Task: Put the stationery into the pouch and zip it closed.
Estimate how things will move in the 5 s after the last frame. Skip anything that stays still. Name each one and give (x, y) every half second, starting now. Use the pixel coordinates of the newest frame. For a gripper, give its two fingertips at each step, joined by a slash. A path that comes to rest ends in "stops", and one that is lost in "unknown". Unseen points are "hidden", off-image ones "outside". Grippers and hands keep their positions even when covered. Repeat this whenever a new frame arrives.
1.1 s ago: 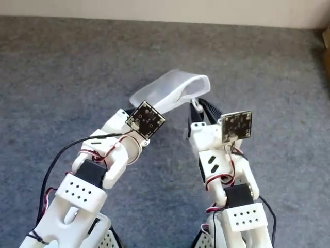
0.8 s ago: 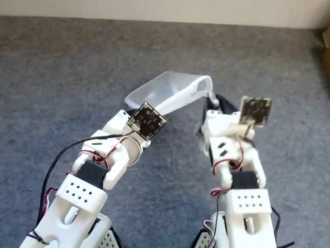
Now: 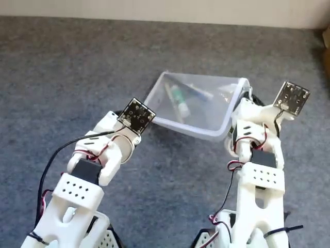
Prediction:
translucent zipper pouch: (193, 105) (189, 106) (166, 107) (154, 115) (154, 118) stops
green and white glue stick: (180, 101) (176, 101) (156, 100) (147, 104) stops
wooden pencil: (174, 104) (170, 103) (150, 99) (141, 101) stops
blue pen: (188, 88) (186, 89) (171, 96) (161, 100) stops
left gripper: (140, 113)/(143, 116) (139, 115)/(142, 118) (136, 121)/(139, 124) (133, 129)/(138, 132) (119, 137)/(125, 140) (102, 145)/(107, 147) (102, 148)/(106, 150) (98, 147)/(102, 149) (94, 150)/(99, 151) (95, 158)/(99, 159) (95, 163)/(100, 164)
right gripper: (244, 94)/(249, 92) (237, 98)/(242, 97) (217, 113)/(222, 112) (201, 141)/(208, 138) (198, 159)/(208, 156) (197, 171)/(204, 168) (197, 173)/(204, 171) stops

